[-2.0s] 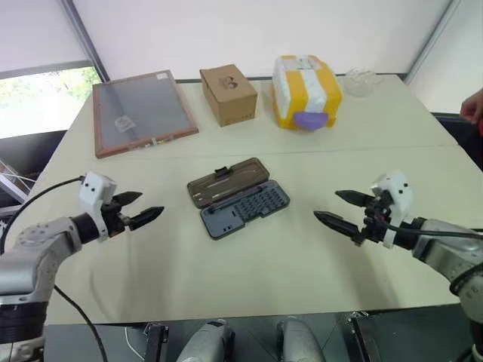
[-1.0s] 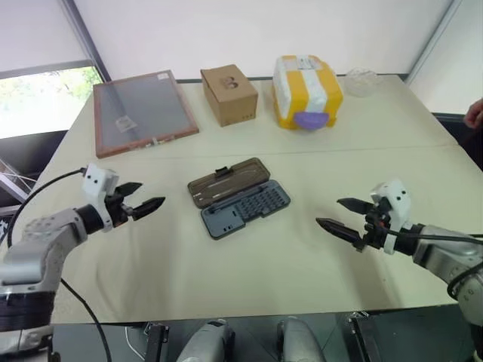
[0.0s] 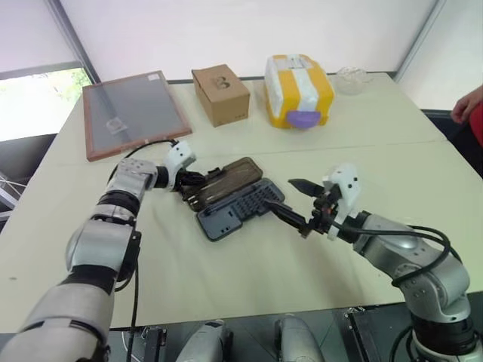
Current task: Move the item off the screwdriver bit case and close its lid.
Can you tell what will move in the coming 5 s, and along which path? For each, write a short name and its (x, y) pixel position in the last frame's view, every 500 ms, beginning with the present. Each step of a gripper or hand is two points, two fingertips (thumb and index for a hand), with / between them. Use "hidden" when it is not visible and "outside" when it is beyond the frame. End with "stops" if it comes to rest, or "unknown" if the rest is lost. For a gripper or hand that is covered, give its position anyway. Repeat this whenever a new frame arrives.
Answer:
black screwdriver bit case: (232, 198) (236, 210) (245, 232) (241, 235) (239, 235) (239, 235) (239, 235) (239, 235) (239, 235) (236, 236) (227, 239)
left gripper: (206, 179)/(205, 183) (212, 185)/(211, 188) (231, 195)/(229, 198) (226, 198)/(225, 201) (226, 198)/(224, 201) (223, 154)/(231, 176) (209, 197)/(213, 210) (202, 260)/(201, 264) stops
right gripper: (288, 180)/(264, 200) (308, 188)/(287, 211) (321, 211)/(304, 238) (314, 209)/(297, 235) (314, 207)/(297, 234) (313, 205)/(296, 231) (305, 180)/(287, 204) (291, 169)/(274, 192) (273, 182)/(259, 200) (259, 196)/(255, 201) (254, 202)/(253, 205)
human hand: (462, 121)/(454, 120) (463, 121)/(456, 120) outside outside outside outside outside outside (457, 125)/(449, 120) (456, 135)/(445, 129) (476, 149)/(466, 144)

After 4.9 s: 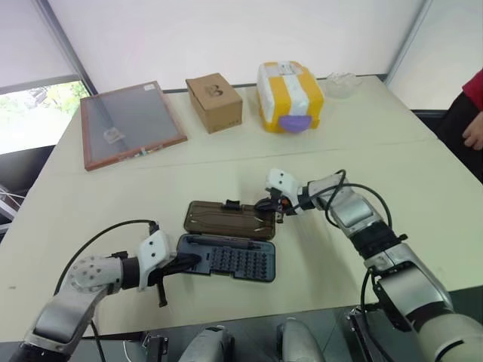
black screwdriver bit case: (228, 241) (225, 232) (224, 232) (224, 231) (227, 231) (231, 244) (232, 247) (232, 247) (232, 247) (229, 251) (225, 252)
left gripper: (202, 257)/(200, 261) (208, 253)/(205, 257) (202, 229)/(200, 232) (197, 205)/(196, 208) (195, 197)/(193, 200) (198, 218)/(197, 221) (232, 186)/(232, 188) (241, 213)/(239, 216) (239, 222)/(237, 224) (235, 228)/(233, 230) (231, 228)/(229, 231)
right gripper: (255, 204)/(254, 207) (249, 190)/(249, 194) (249, 189)/(249, 193) (249, 189)/(249, 192) (279, 171)/(279, 203) (318, 159)/(307, 200) (237, 216)/(229, 240) (233, 265)/(234, 269) (224, 268)/(225, 271) (223, 273)/(224, 275) (222, 274)/(223, 277)
human hand: (476, 149)/(466, 144) outside outside outside outside outside outside outside outside (472, 110)/(469, 117) (459, 110)/(456, 116)

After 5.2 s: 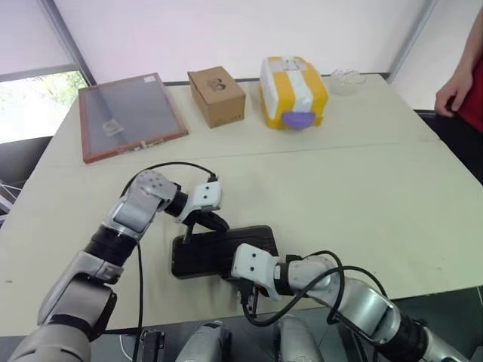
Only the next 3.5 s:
black screwdriver bit case: (224, 252) (223, 250) (223, 243) (223, 235) (224, 227) (226, 242) (224, 242) (216, 244)
left gripper: (229, 228)/(227, 231) (227, 227)/(225, 229) (226, 218)/(225, 221) (226, 208)/(225, 211) (226, 198)/(226, 201) (229, 209)/(227, 211) (225, 220)/(223, 222) (214, 222)/(211, 225)
right gripper: (221, 275)/(222, 278) (218, 271)/(219, 274) (223, 268)/(224, 271) (231, 264)/(231, 267) (239, 260)/(239, 263) (238, 256)/(239, 259) (226, 259)/(227, 262) (223, 256)/(225, 260)
human hand: (454, 110)/(451, 116) (451, 114)/(448, 120) (455, 116)/(453, 122) (462, 118)/(460, 124) (469, 120)/(467, 126) (468, 117)/(465, 123) (463, 115)/(461, 121) (451, 111)/(449, 117)

